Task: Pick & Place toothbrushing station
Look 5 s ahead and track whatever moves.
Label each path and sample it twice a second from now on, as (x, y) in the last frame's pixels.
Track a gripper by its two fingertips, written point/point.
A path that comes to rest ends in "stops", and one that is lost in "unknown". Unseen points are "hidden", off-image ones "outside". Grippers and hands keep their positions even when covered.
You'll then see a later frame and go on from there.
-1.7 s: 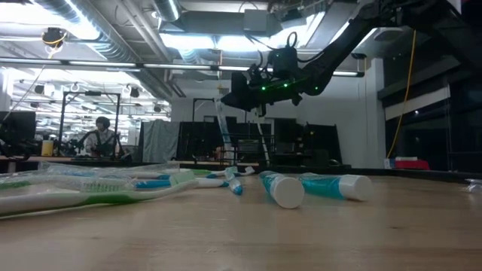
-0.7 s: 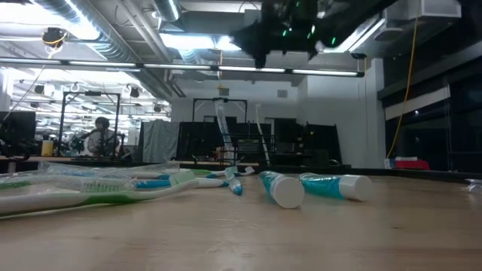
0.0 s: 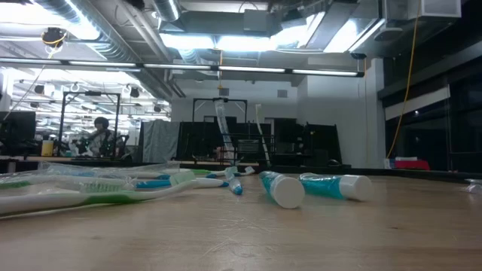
blue and white toothbrush: (228, 174) (228, 174) (228, 174) (228, 174) (228, 174) (228, 174) (228, 174) (228, 174) (230, 174) (237, 174) (239, 174)
robot's left gripper: (145, 15)/(145, 15) (197, 75)/(198, 74) (232, 103)/(233, 102) (218, 113)/(219, 112) (249, 134)/(251, 133) (250, 145)/(255, 143) (237, 151)/(251, 147) (226, 168)/(240, 167) (233, 173)/(245, 172) (239, 175)/(250, 174) (243, 179)/(249, 178)

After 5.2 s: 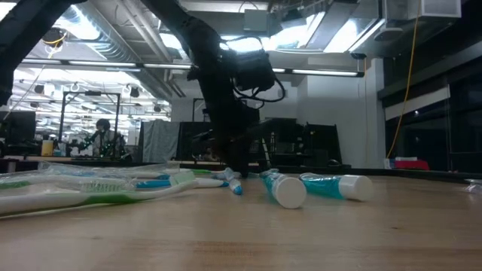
blue and white toothbrush: (240, 175) (232, 178) (232, 178) (232, 178) (232, 178) (232, 178) (231, 178) (235, 153) (232, 111) (227, 90) (229, 100)
blue and white toothbrush: (233, 182) (238, 188) (238, 188) (238, 188) (238, 188) (238, 188) (239, 188) (242, 189) stops
blue and white toothbrush: (151, 184) (137, 183) stops
robot's left gripper: (233, 185)/(236, 185) (229, 160)/(237, 162) (239, 168)/(250, 169) (245, 169)/(255, 168) (246, 168)/(256, 167) (248, 167)/(255, 166) (248, 179)/(252, 179) (262, 164)/(263, 164) (248, 63)/(249, 62) (224, 61)/(225, 60) (227, 83)/(228, 82)

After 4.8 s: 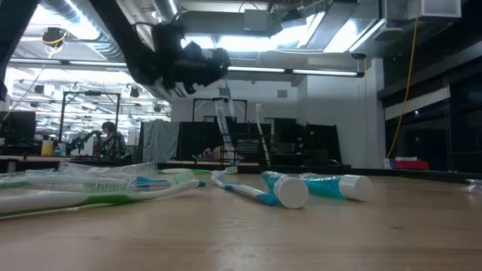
blue and white toothbrush: (229, 98) (229, 104) (228, 110) (231, 128) (232, 136) stops
blue and white toothbrush: (244, 189) (244, 189) (244, 189) (244, 189) (244, 189) (244, 189) (244, 189) (244, 189) (244, 189) (241, 188) (241, 164)
teal toothpaste tube with white cap: (285, 189) (285, 189) (285, 189) (285, 189) (285, 189) (285, 189) (285, 189) (285, 189) (285, 189) (285, 189) (298, 190)
blue toothbrush in clear wrapper: (224, 132) (229, 136) (233, 141) stops
robot's left gripper: (226, 75)/(227, 75) (227, 84)/(228, 84) (229, 84)/(230, 84) (233, 96)/(238, 94) (244, 84)/(251, 81) (211, 112)/(214, 107) (209, 134)/(218, 125) (209, 158)/(220, 152) (207, 174)/(226, 163) (218, 185)/(226, 180) (251, 150)/(252, 149)

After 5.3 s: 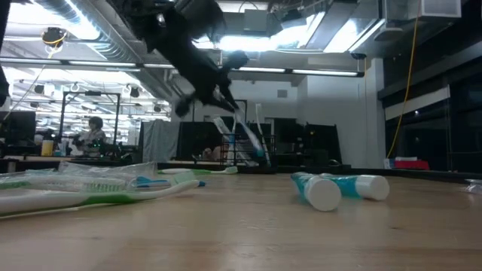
blue and white toothbrush: (248, 132) (217, 99) (224, 119) (227, 127) (230, 132) stops
toothbrush in clear wrapper: (108, 171) (108, 171) (108, 171) (108, 171) (108, 171) (108, 171) (108, 171) (108, 171) (113, 170) (146, 156) (198, 121)
robot's left gripper: (234, 108)/(235, 107) (207, 75)/(208, 75) (222, 93)/(222, 93) (230, 91)/(236, 89) (189, 118)/(197, 118) (143, 141)/(144, 138) (89, 128)/(109, 129) (71, 159)/(94, 159) (86, 178)/(103, 176) (140, 154)/(140, 154) (198, 99)/(198, 99)

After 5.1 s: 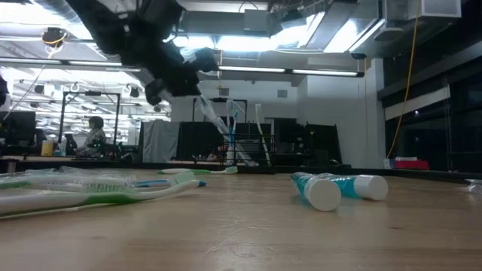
toothbrush in clear wrapper: (209, 113) (218, 111) (227, 124) (229, 133) stops
robot's left gripper: (200, 93)/(200, 93) (216, 92)/(216, 92) (236, 109)/(236, 109) (229, 123)/(230, 123) (218, 104)/(223, 104) (176, 118)/(180, 117) (64, 122)/(63, 119) (49, 134)/(58, 127) (30, 158)/(37, 152) (34, 171)/(41, 167) (16, 194)/(19, 193)

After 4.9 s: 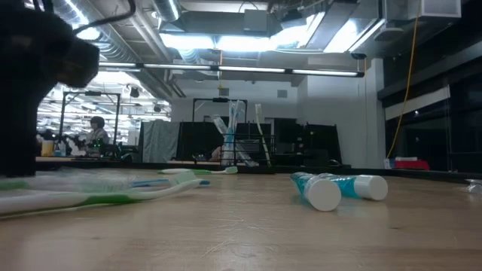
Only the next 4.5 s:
green and white toothbrush: (90, 197) (90, 198) (90, 198) (90, 198) (90, 198) (90, 198) (96, 197) (147, 192) (202, 185) (202, 185)
blue and white toothbrush: (140, 183) (137, 181) (144, 181) (147, 181) (147, 181) (149, 181) (156, 180) (175, 178) (188, 178) (188, 178)
green toothbrush in clear wrapper: (57, 183) (56, 185) (55, 186) (49, 187) stops
robot's left gripper: (22, 182)/(26, 180) (82, 182)/(83, 182) (109, 188)/(109, 188) (114, 179)/(114, 179) (153, 169)/(153, 169) (108, 176)/(122, 170) (138, 194)/(149, 189) (191, 182)/(199, 178) (239, 157)/(244, 153) (224, 154)/(224, 153)

